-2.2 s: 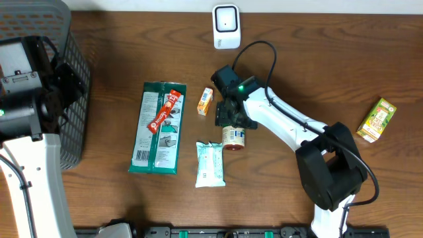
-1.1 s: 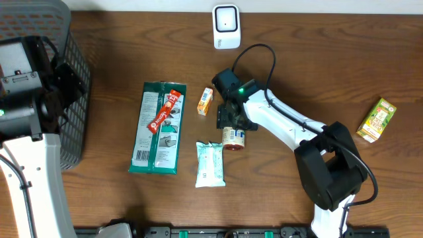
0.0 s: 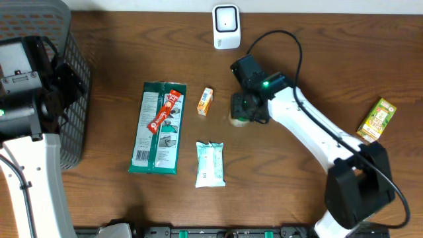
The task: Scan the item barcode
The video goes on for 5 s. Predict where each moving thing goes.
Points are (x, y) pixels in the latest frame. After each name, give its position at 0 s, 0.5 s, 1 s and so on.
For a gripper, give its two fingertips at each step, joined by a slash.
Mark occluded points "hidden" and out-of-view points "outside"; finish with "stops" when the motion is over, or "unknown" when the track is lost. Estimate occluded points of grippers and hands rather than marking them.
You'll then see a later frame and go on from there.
small jar with green lid: (241, 116) (245, 124) stops
robot's right gripper: (235, 111)/(253, 111) (239, 115)/(257, 115) (242, 119)/(260, 119) (244, 119)/(258, 119) (238, 119)/(265, 118) (237, 122)/(265, 117) (250, 99)/(279, 99) (238, 110)/(266, 104) (236, 120)/(262, 112) (235, 124)/(258, 117) (234, 128)/(256, 122)

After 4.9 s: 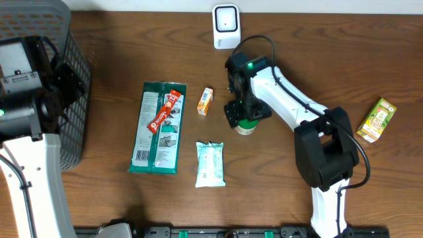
small jar with green lid: (247, 122) (246, 122) (246, 122) (246, 122) (246, 122) (246, 112) (244, 79) (244, 31) (240, 24) (237, 17) (237, 9)
robot's right gripper: (233, 127)/(256, 121) (234, 126)/(256, 122) (234, 125)/(255, 121) (236, 124)/(254, 122) (236, 124)/(254, 121) (235, 115)/(254, 112) (235, 81)/(256, 78) (234, 28)/(258, 26) (214, 13)/(234, 11) (215, 14)/(234, 13) (229, 12)/(247, 13)

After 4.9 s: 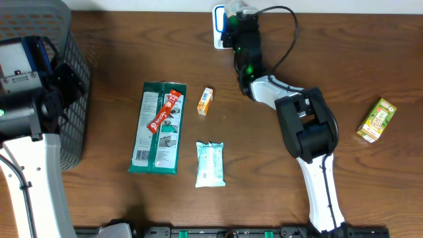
small jar with green lid: (234, 12) (233, 10) (239, 17) (289, 63) (333, 102) (354, 118) (363, 125) stops
robot's right gripper: (228, 14)/(246, 14) (225, 13)/(242, 13) (226, 24)/(245, 21) (286, 78)/(308, 77) (331, 102)/(351, 109) (346, 117)/(363, 127) (350, 117)/(377, 135) (362, 99)/(393, 120) (306, 84)/(335, 99) (206, 82)/(236, 80) (185, 101)/(210, 99)

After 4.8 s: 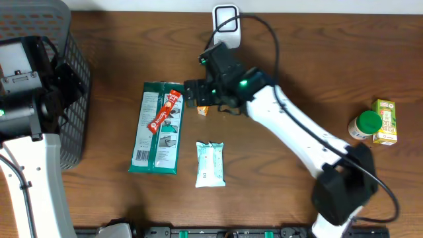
small orange packet: (206, 101) (206, 101) (206, 101) (206, 102) (215, 104) (237, 110) (260, 116) (271, 120) (266, 120) stops
robot's right gripper: (185, 95)/(215, 93) (189, 100)/(212, 100) (195, 103)/(211, 103) (200, 102)/(209, 102) (210, 104)/(214, 104) (260, 105)/(265, 104) (273, 117)/(279, 117) (255, 125)/(274, 124) (251, 128)/(271, 126) (258, 117)/(289, 117) (275, 107)/(291, 110)

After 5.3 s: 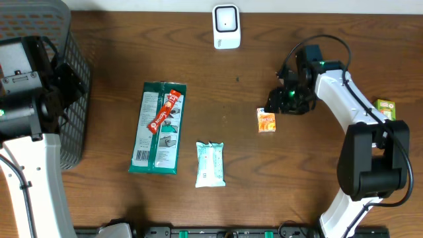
small orange packet: (266, 120) (266, 120) (266, 120) (266, 120) (266, 120) (266, 120) (266, 120) (266, 121) (267, 109) (269, 97) hidden
robot's right gripper: (266, 110)/(280, 111) (264, 117)/(278, 119) (265, 121)/(278, 121) (263, 121)/(278, 122) (265, 122)/(276, 122) (265, 123)/(276, 123) (265, 123)/(276, 123) (269, 123)/(269, 123) (263, 111)/(263, 111) (282, 88)/(282, 88) (299, 23)/(299, 23)

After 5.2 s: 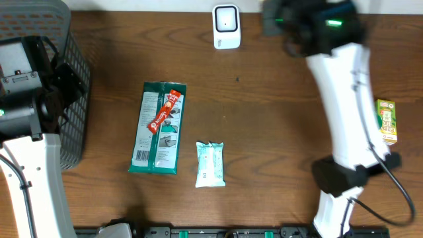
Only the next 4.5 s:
small jar with green lid: (365, 125) (365, 125) (365, 125) (365, 125) (365, 125) (365, 125) (365, 125) (365, 125) (365, 125) (370, 132)
small orange packet: hidden hidden (233, 13) (236, 16) hidden hidden hidden (363, 63) (351, 94) (354, 108)
robot's right gripper: (272, 10)/(272, 10) (242, 7)/(242, 7) (236, 19)/(236, 19) (238, 20)/(238, 20) (240, 22)/(240, 22) (242, 29)/(242, 29) (298, 20)/(298, 19) (364, 52)/(365, 52) (354, 96)/(354, 96) (341, 106)/(365, 114)

